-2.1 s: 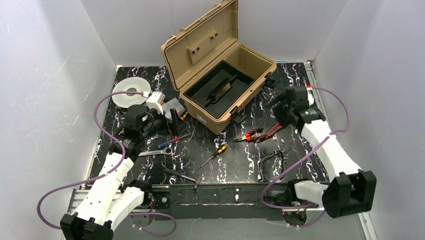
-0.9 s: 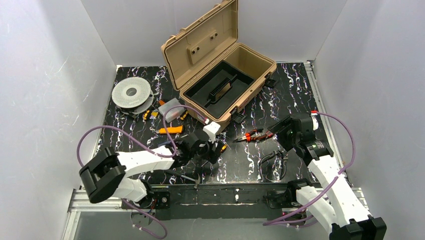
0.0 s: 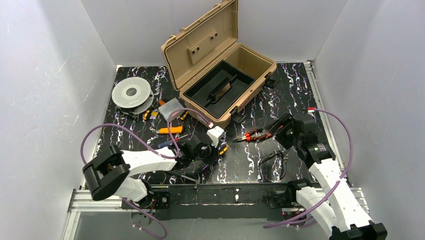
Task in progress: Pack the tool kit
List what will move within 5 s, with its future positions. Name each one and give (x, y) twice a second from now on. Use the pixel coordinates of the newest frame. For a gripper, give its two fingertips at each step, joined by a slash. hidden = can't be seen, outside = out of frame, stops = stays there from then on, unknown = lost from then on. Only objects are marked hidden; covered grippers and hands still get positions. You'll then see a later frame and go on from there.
black and yellow screwdriver: (216, 155) (229, 143) (237, 137) (244, 124) (254, 100) (242, 77) (232, 94) (229, 96) stops
robot's left gripper: (218, 156)/(219, 156) (229, 145)/(230, 145) (240, 135)/(241, 136) (245, 132)/(245, 133) (230, 118)/(244, 129) (175, 113)/(196, 119) (160, 128)/(181, 129) (157, 130)/(178, 129) (146, 127)/(165, 120) (141, 116)/(158, 112) (142, 117)/(154, 114)
robot's right gripper: (266, 127)/(276, 137) (249, 123)/(255, 124) (247, 124)/(251, 123) (248, 121)/(250, 121) (253, 111)/(256, 112) (267, 75)/(271, 78) (244, 72)/(247, 76) (240, 75)/(249, 86) (247, 84)/(257, 91) (245, 97)/(254, 102) (245, 97)/(252, 101)

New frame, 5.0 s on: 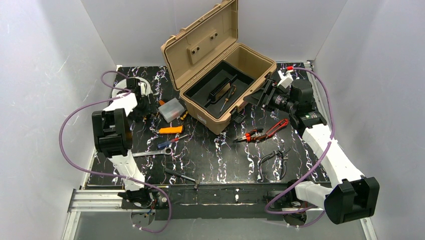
black and yellow screwdriver: (149, 110) (149, 110) (148, 109) (150, 101) (158, 100) (178, 92) (194, 85) (203, 86) (207, 88) stops
robot's left gripper: (145, 118)/(155, 115) (147, 115)/(150, 114) (147, 115)/(150, 114) (150, 115)/(153, 114) (158, 120)/(161, 120) (173, 107)/(176, 108) (194, 92)/(197, 94) (199, 89)/(202, 91) (192, 84)/(204, 91) (149, 100)/(166, 103) (146, 113)/(161, 112)

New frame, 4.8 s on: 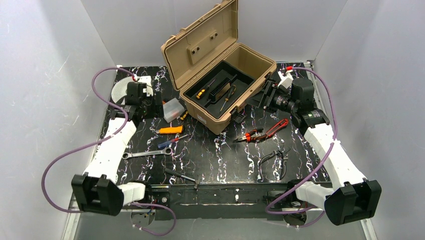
hex key set in yellow holder: hidden (152, 113) (152, 112) (152, 112) (151, 114) (150, 115) (149, 116) (149, 116) (150, 116) (150, 114) (158, 106)
robot's left gripper: (146, 112)/(161, 111) (145, 109)/(159, 108) (151, 109)/(160, 111) (148, 111)/(155, 113) (148, 110)/(155, 112) (150, 112)/(153, 113) (145, 114)/(150, 115) (143, 113)/(154, 116) stops

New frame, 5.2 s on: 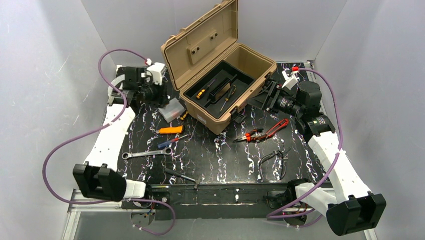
hex key set in yellow holder: (167, 99) (202, 99) (226, 87) hidden (222, 109) stops
red and black needle-nose pliers: (250, 137) (250, 137) (250, 137) (250, 137) (250, 137) (250, 137) (250, 137) (249, 137) (257, 126) (251, 106) (239, 84)
robot's left gripper: (164, 99)/(168, 101) (202, 102)/(206, 105) (224, 85)/(227, 87) (217, 100)/(226, 107) (205, 91)/(220, 104) (170, 112)/(189, 122) (162, 123)/(181, 132) stops
robot's right gripper: (247, 100)/(253, 103) (248, 99)/(255, 102) (257, 100)/(266, 103) (260, 101)/(271, 104) (269, 112)/(280, 121) (268, 136)/(276, 145) (259, 137)/(265, 147) (260, 136)/(261, 139) (272, 121)/(273, 124) (271, 101)/(273, 103) (255, 82)/(256, 84)

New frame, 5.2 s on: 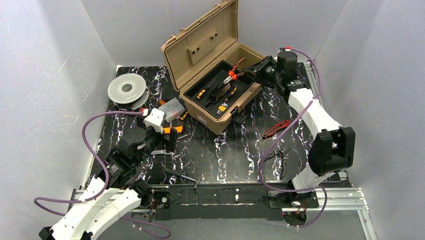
red and black needle-nose pliers: (234, 74) (226, 77) (219, 81) (215, 82) stops
red utility knife: (276, 129) (276, 129) (276, 129) (276, 129) (276, 129) (276, 129) (276, 129) (278, 122) (272, 103) (249, 89) (239, 89)
robot's right gripper: (244, 69)/(245, 72) (230, 67)/(232, 69) (225, 64)/(231, 75) (259, 72)/(269, 83) (283, 113)/(293, 125) (279, 122)/(288, 133) (276, 126)/(284, 135) (280, 120)/(284, 125) (271, 94)/(276, 98) (242, 85)/(246, 89) (229, 78)/(238, 90)

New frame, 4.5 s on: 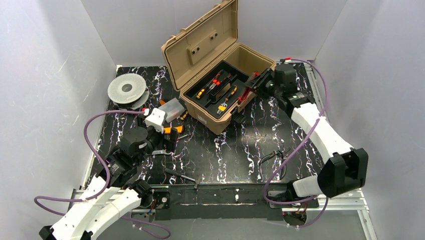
red utility knife: (248, 89) (239, 89) (230, 90) stops
black-handled pliers: (274, 164) (274, 164) (274, 164) (274, 164) (274, 164) (274, 164) (273, 163) (270, 151) (262, 107) (254, 71) (254, 60)
robot's left gripper: (159, 123)/(179, 133) (159, 123)/(179, 133) (159, 123)/(179, 133) (160, 123)/(179, 133) (161, 124)/(180, 134) (162, 125)/(181, 135) (181, 132)/(197, 143) (198, 139)/(212, 151) (188, 127)/(205, 140) (176, 125)/(193, 138) (171, 124)/(189, 137)
robot's right gripper: (246, 84)/(250, 88) (229, 79)/(238, 90) (243, 83)/(254, 95) (266, 125)/(280, 136) (269, 152)/(282, 162) (267, 152)/(277, 161) (269, 154)/(269, 154) (268, 142)/(268, 143) (264, 107)/(265, 107) (248, 70)/(248, 70) (250, 59)/(251, 59)

